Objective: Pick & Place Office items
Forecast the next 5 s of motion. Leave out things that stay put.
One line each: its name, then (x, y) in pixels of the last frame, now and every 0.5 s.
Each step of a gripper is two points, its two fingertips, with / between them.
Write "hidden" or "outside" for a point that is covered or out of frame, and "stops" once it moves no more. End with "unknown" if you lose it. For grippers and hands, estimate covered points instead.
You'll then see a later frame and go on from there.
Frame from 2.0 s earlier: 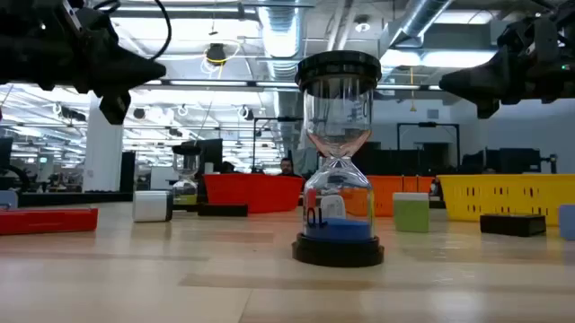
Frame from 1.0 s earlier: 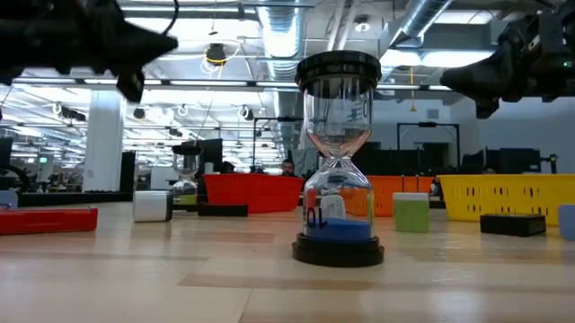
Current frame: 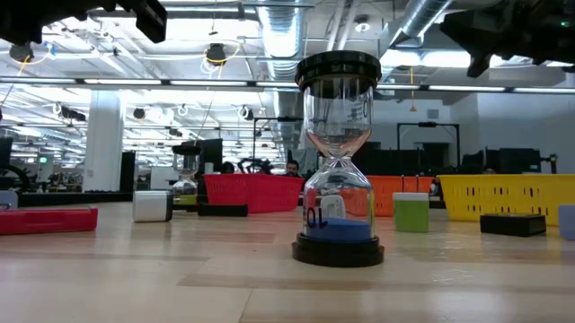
robot's left gripper: outside outside (215, 10)/(215, 10) (245, 34)/(245, 34) (250, 59)/(251, 58) (231, 99)/(235, 94) (203, 119)/(206, 116) (192, 135)/(199, 133) (186, 146)/(196, 143) (194, 142)/(203, 138) (184, 157)/(192, 154)
robot's right gripper: (441, 22)/(437, 27) (406, 41)/(404, 46) (379, 65)/(378, 69) (369, 69)/(368, 73) (370, 71)/(368, 75) (371, 75)/(369, 78) (372, 74)/(369, 79) (358, 88)/(353, 99) (345, 102)/(341, 112) stops

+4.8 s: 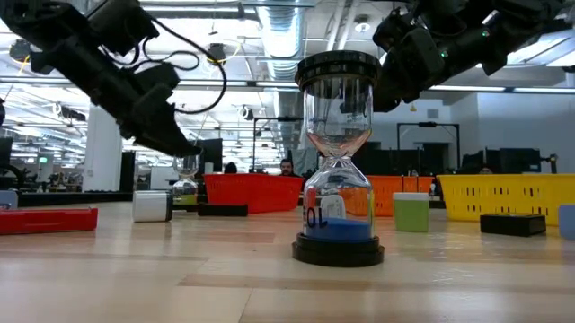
small hourglass with yellow-green sand: (186, 179) (186, 179) (187, 179) (189, 179) (200, 154) (211, 129) (230, 135) (244, 150) (255, 170) (261, 182) (261, 182)
robot's left gripper: (184, 156)/(192, 154) (188, 156)/(197, 153) (195, 155)/(202, 154) (197, 153)/(204, 151) (199, 148)/(207, 145) (216, 105)/(223, 98) (233, 105)/(243, 97) (258, 131)/(270, 126) (264, 150)/(278, 148) (265, 136)/(278, 133) (255, 81)/(266, 71)

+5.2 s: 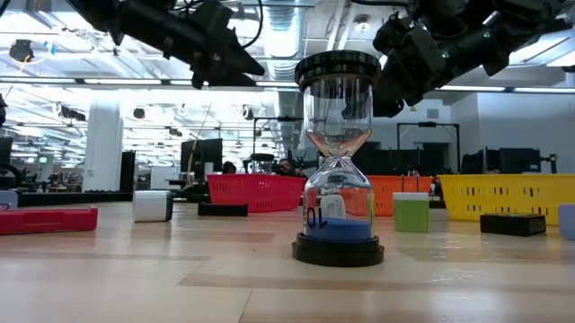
small hourglass with yellow-green sand: (314, 182) (313, 182) (312, 181) (311, 180) (306, 174) (301, 167) (295, 158) (286, 142) (284, 153) (282, 171) (281, 175)
robot's right gripper: (346, 104)/(343, 116) (324, 145)/(327, 149) (311, 142)/(316, 140) (302, 166)/(307, 164) (299, 165)/(304, 164) (298, 163)/(302, 162) (276, 127)/(282, 129) (274, 115)/(281, 117) (267, 134)/(275, 136) (266, 154)/(274, 155) (266, 168)/(275, 168)

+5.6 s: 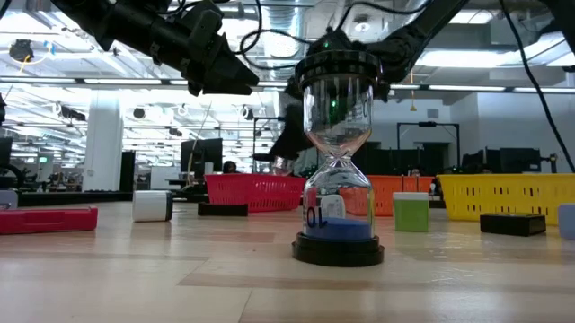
robot's left gripper: (251, 91)/(257, 82) (251, 91)/(257, 82) (251, 91)/(257, 82) (254, 86)/(258, 74) (259, 61)/(260, 44) (257, 31)/(252, 3) (256, 19)/outside stops
robot's right gripper: (270, 153)/(280, 153) (293, 110)/(300, 114) (328, 92)/(329, 100) (373, 95)/(368, 107) (453, 108)/(428, 122) (496, 95)/(448, 117) (492, 56)/(438, 83) (424, 94)/(393, 113) (424, 160)/(395, 175) (413, 224)/(389, 228) (396, 223)/(385, 225)

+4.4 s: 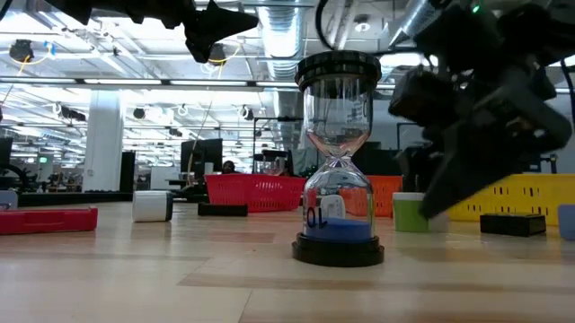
green and white charger: (411, 211) (415, 210) (420, 207) (408, 158) (396, 163) (388, 188) (388, 198) hidden hidden hidden hidden
robot's right gripper: (419, 217)/(393, 222) (396, 222)/(383, 224) (399, 212)/(388, 214) (394, 158)/(388, 161) (378, 157)/(378, 156) (366, 192)/(368, 190) (366, 190)/(367, 188) (398, 161)/(392, 158) (457, 132)/(439, 135) (523, 170)/(480, 170) (540, 224)/(488, 215)

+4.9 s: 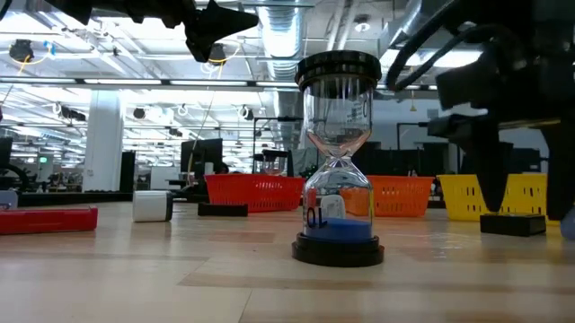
small black box: (513, 224) (521, 220) (529, 216) (532, 212) (521, 161) (508, 161) (495, 177) (488, 190) (490, 200) (492, 209) (492, 211)
robot's right gripper: (547, 221)/(492, 213) (523, 227)/(479, 218) (511, 225)/(483, 219) (506, 222)/(496, 220) (506, 169)/(496, 168) (475, 131)/(469, 130) (464, 168)/(460, 166) (470, 198)/(465, 195) (471, 196)/(464, 192) (471, 179)/(458, 173) (446, 116)/(436, 117)

